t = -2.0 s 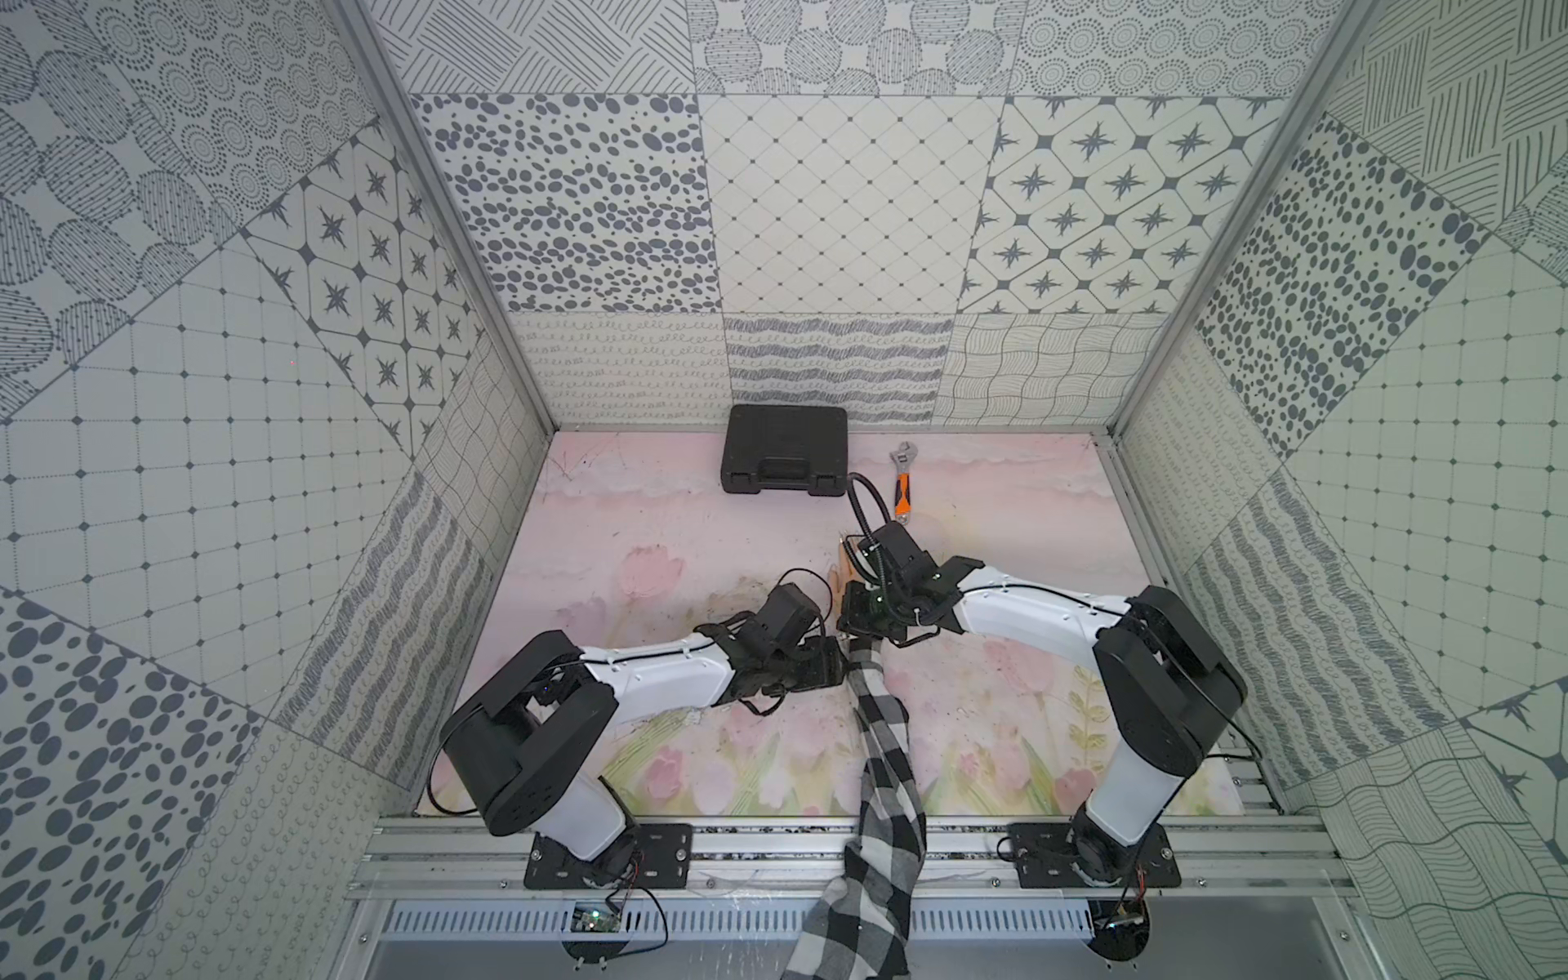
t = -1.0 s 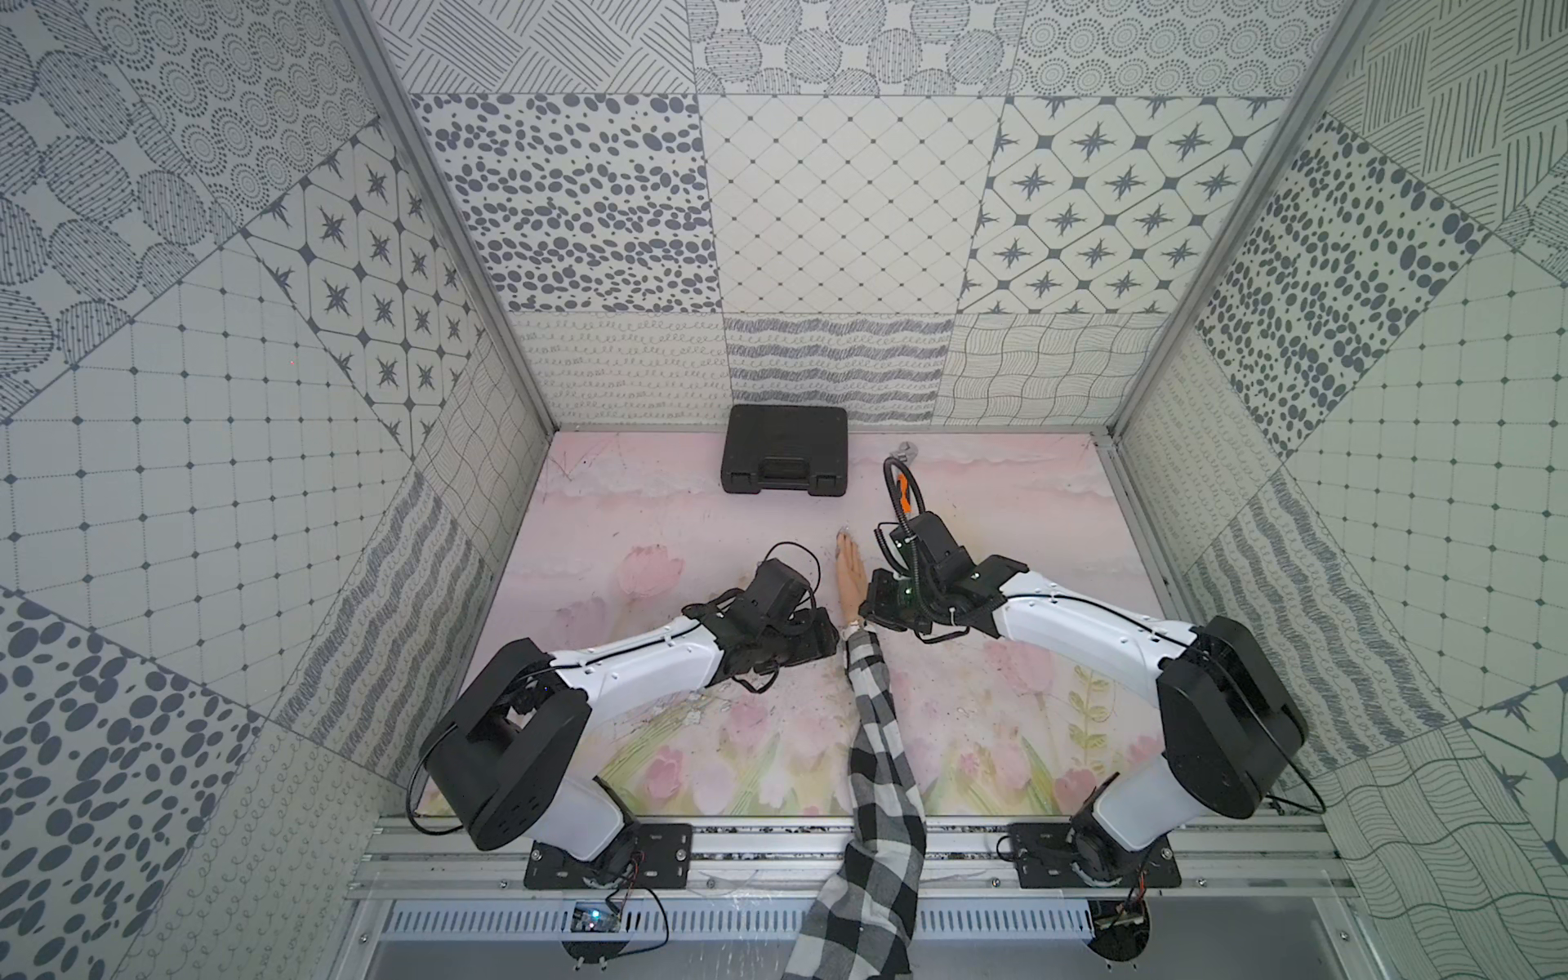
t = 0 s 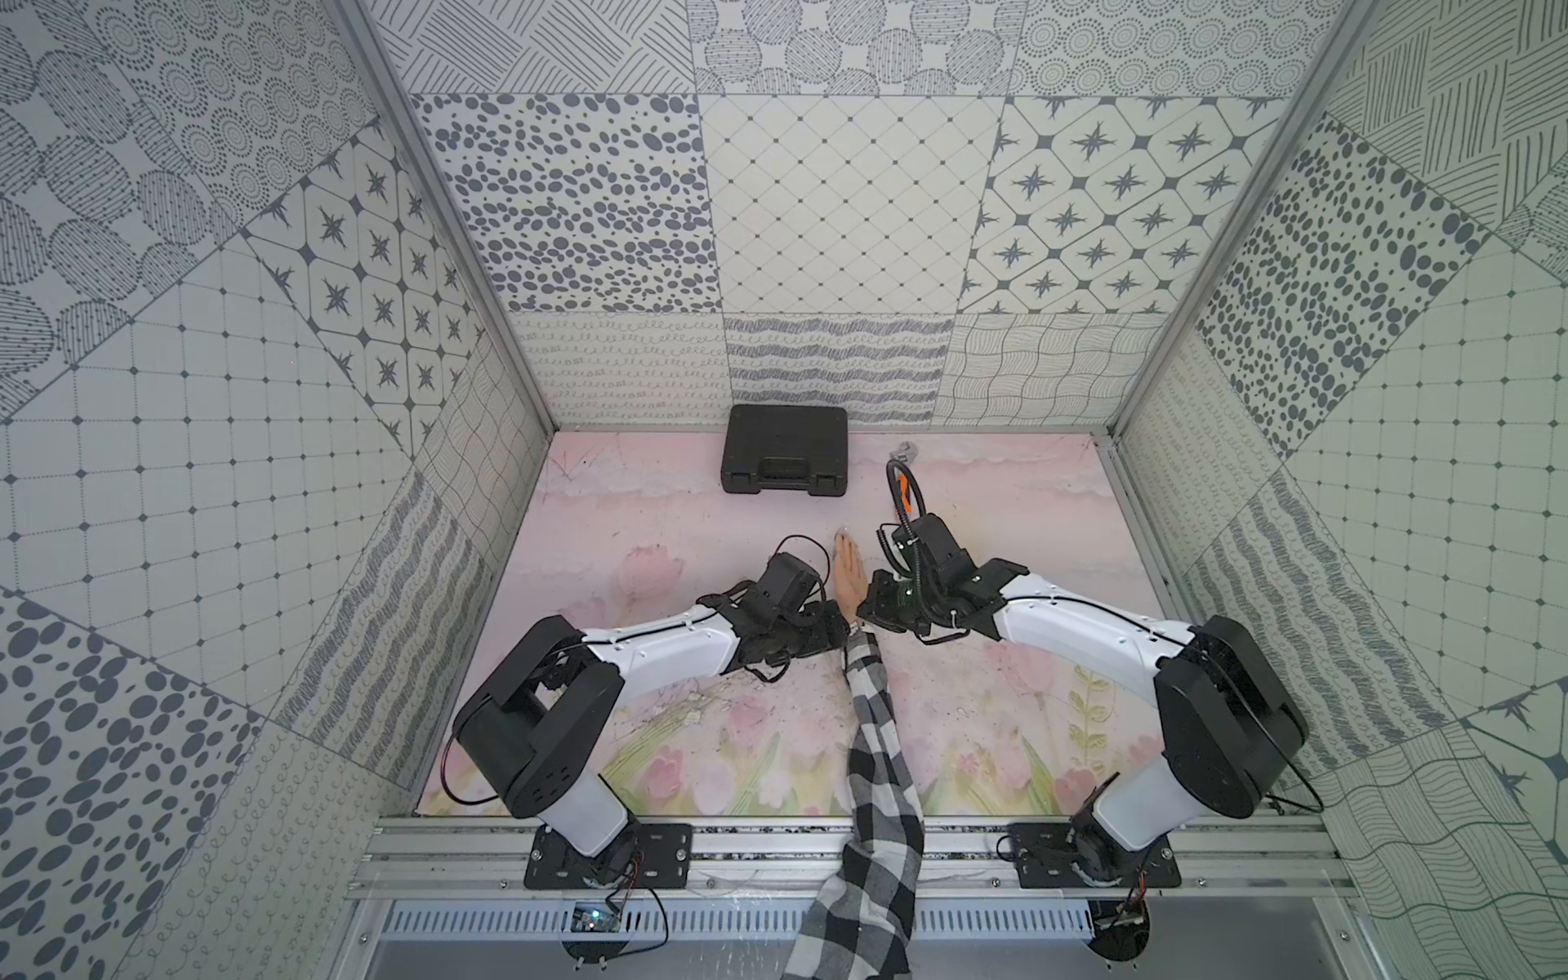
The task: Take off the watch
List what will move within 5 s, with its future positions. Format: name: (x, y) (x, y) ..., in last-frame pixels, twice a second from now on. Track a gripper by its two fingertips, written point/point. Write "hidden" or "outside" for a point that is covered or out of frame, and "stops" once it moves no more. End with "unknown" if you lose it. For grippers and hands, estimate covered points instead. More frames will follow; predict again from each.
robot's left gripper: (806, 643)/(849, 630) (802, 631)/(846, 616) (778, 634)/(822, 618) (770, 644)/(815, 628) (766, 648)/(811, 632) stops
robot's right gripper: (858, 611)/(860, 612) (872, 602)/(892, 615) (848, 617)/(858, 624) (825, 620)/(835, 626) (821, 623)/(831, 630) (812, 626)/(820, 631) (815, 633)/(818, 635) stops

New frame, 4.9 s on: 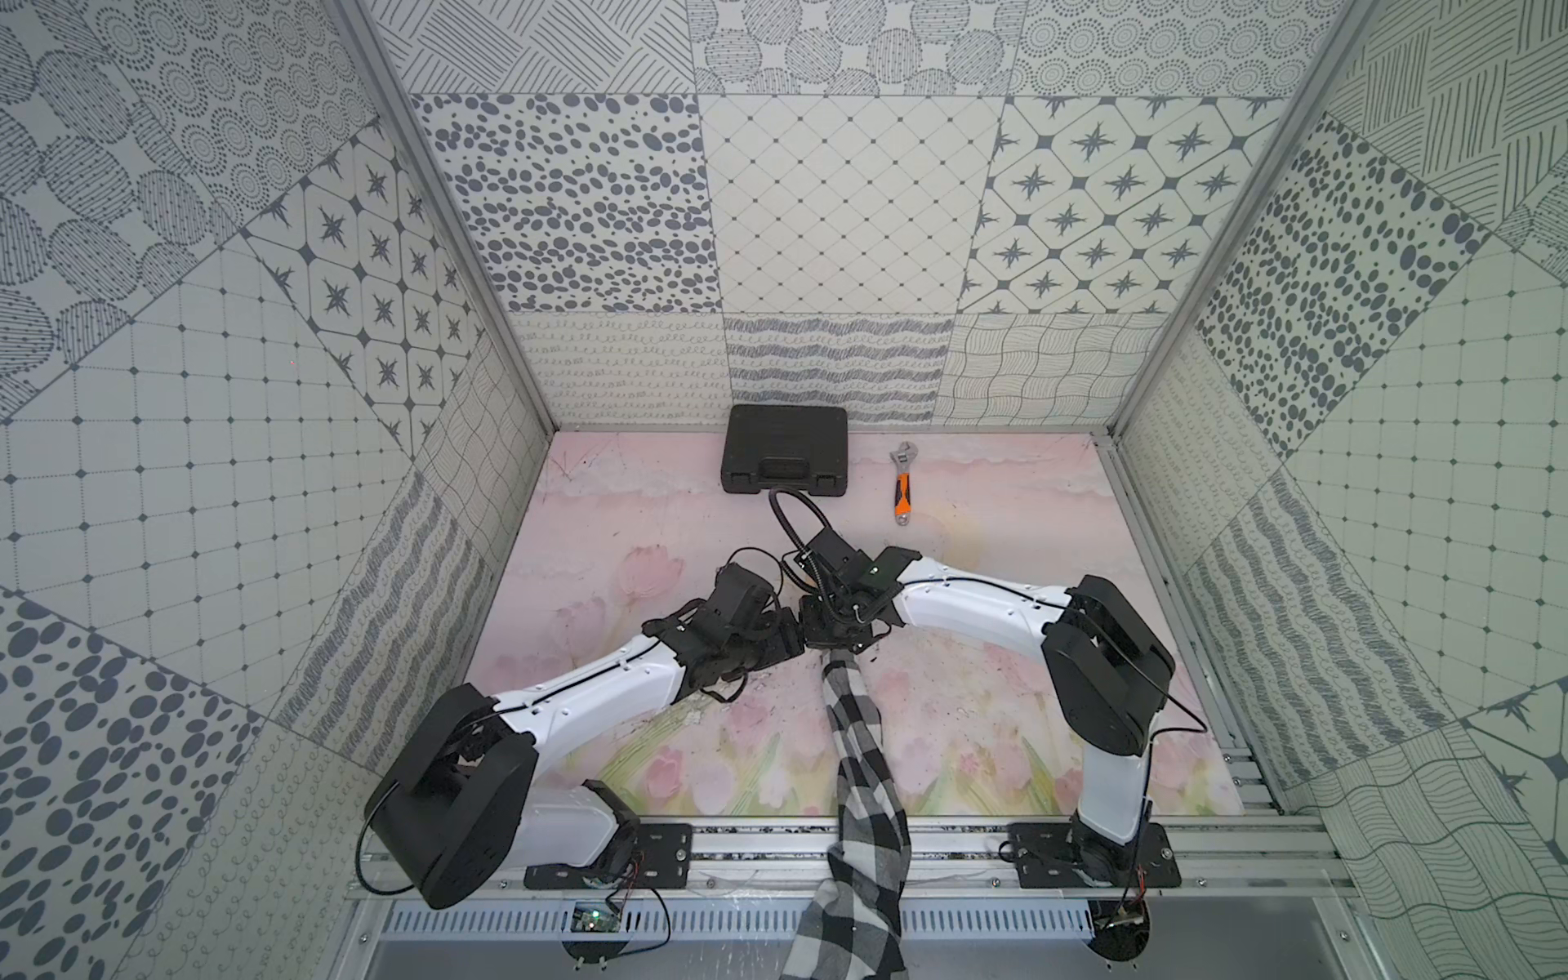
robot's left gripper: (759, 651)/(803, 633) (757, 654)/(802, 636) (753, 652)/(798, 634) (749, 650)/(794, 631) (744, 647)/(788, 626) (719, 646)/(759, 616) (717, 655)/(756, 622) stops

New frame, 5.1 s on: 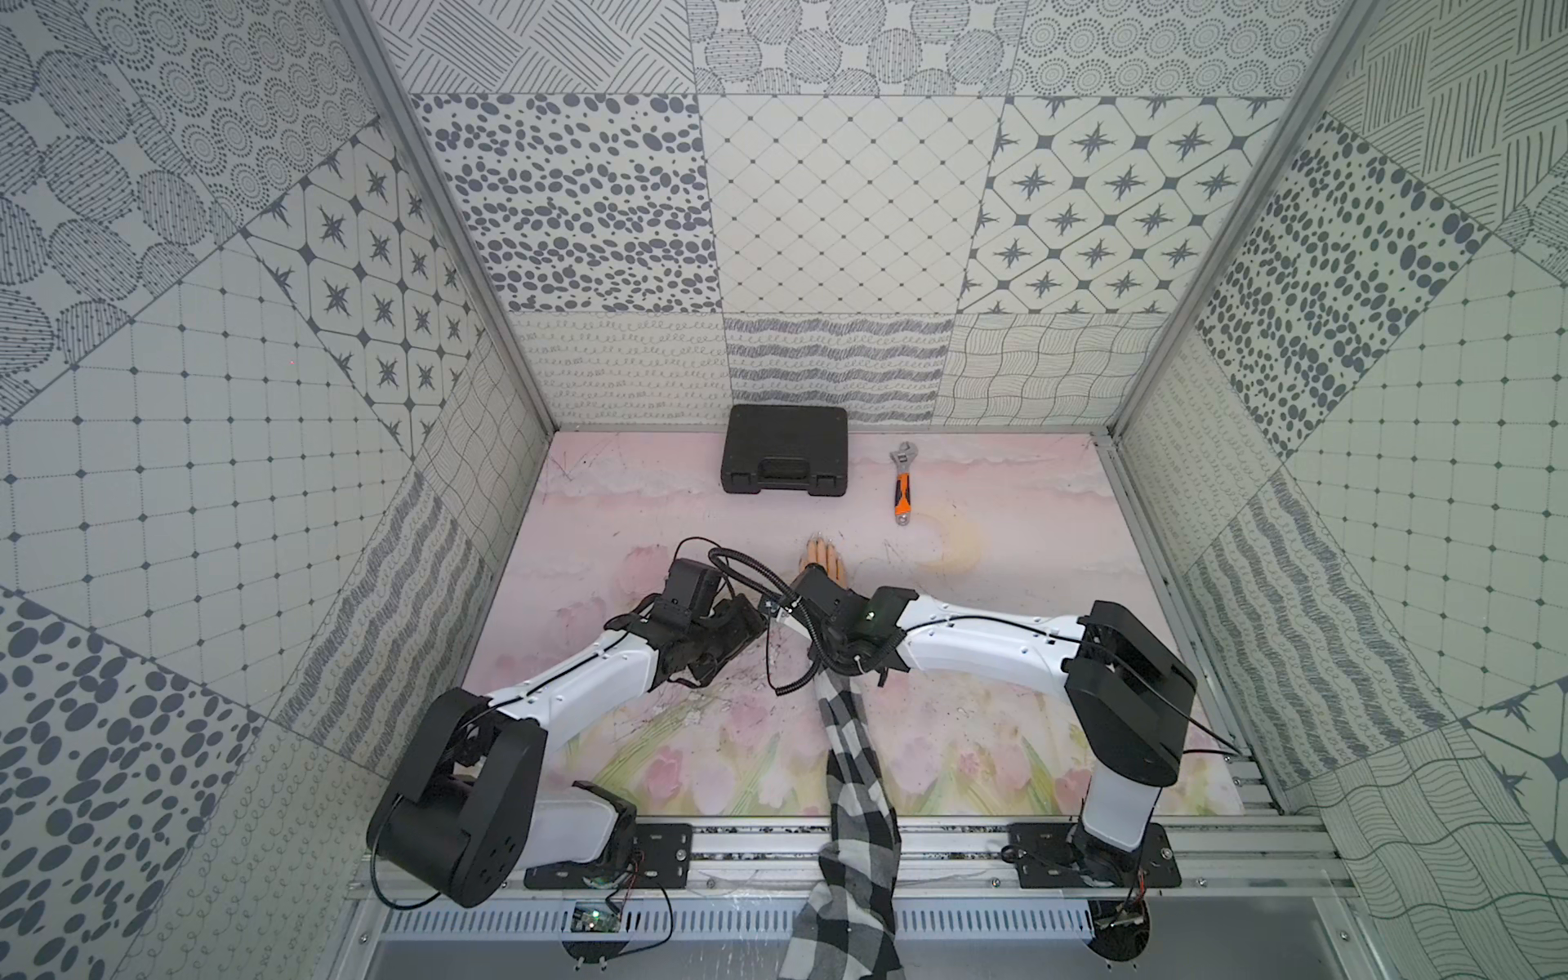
white wristwatch: hidden hidden hidden hidden hidden (818, 632) (855, 627) (925, 623) (975, 615) (1012, 649) (981, 626)
robot's left gripper: (729, 655)/(766, 622) (740, 645)/(775, 611) (749, 622)/(782, 588) (771, 627)/(804, 594) (781, 641)/(814, 611) (760, 663)/(793, 634) stops
robot's right gripper: (830, 620)/(831, 618) (819, 604)/(820, 603) (814, 621)/(815, 619) (814, 621)/(815, 620) (816, 620)/(817, 618) (836, 596)/(837, 595) (876, 566)/(877, 566) (956, 564)/(958, 564) (1019, 554)/(1021, 555) (1058, 595)/(1060, 596) (1017, 592)/(1019, 592)

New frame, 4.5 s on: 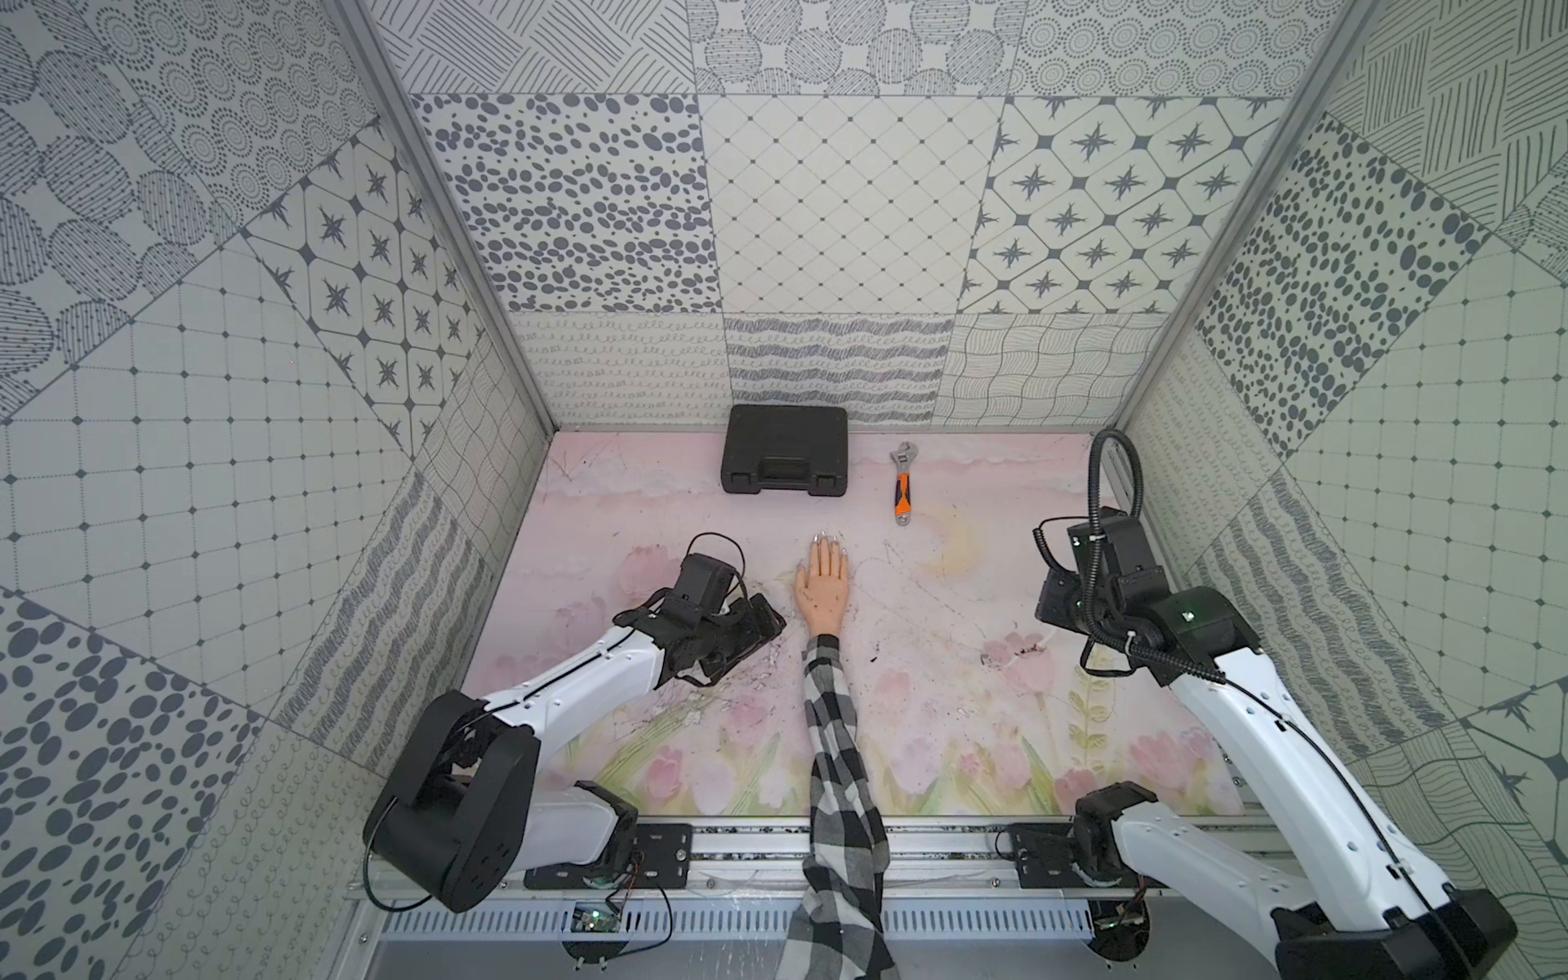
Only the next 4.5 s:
white wristwatch: (1012, 649) (981, 626) (951, 603) stops
robot's left gripper: (744, 653)/(784, 623) (749, 658)/(788, 628) (752, 660)/(791, 630) (752, 659)/(792, 628) (738, 578)/(789, 553) (659, 543)/(723, 529) (585, 595)/(648, 579) (598, 595)/(656, 585) (608, 574)/(666, 568) (610, 572)/(667, 566)
robot's right gripper: (1058, 595)/(1060, 596) (1017, 592)/(1019, 592) (967, 553)/(968, 552) (926, 528)/(958, 528) (931, 505)/(988, 519) (990, 545)/(1048, 556) (1013, 566)/(1072, 577) (992, 566)/(1047, 568) (1018, 570)/(1074, 577) (996, 546)/(1051, 545)

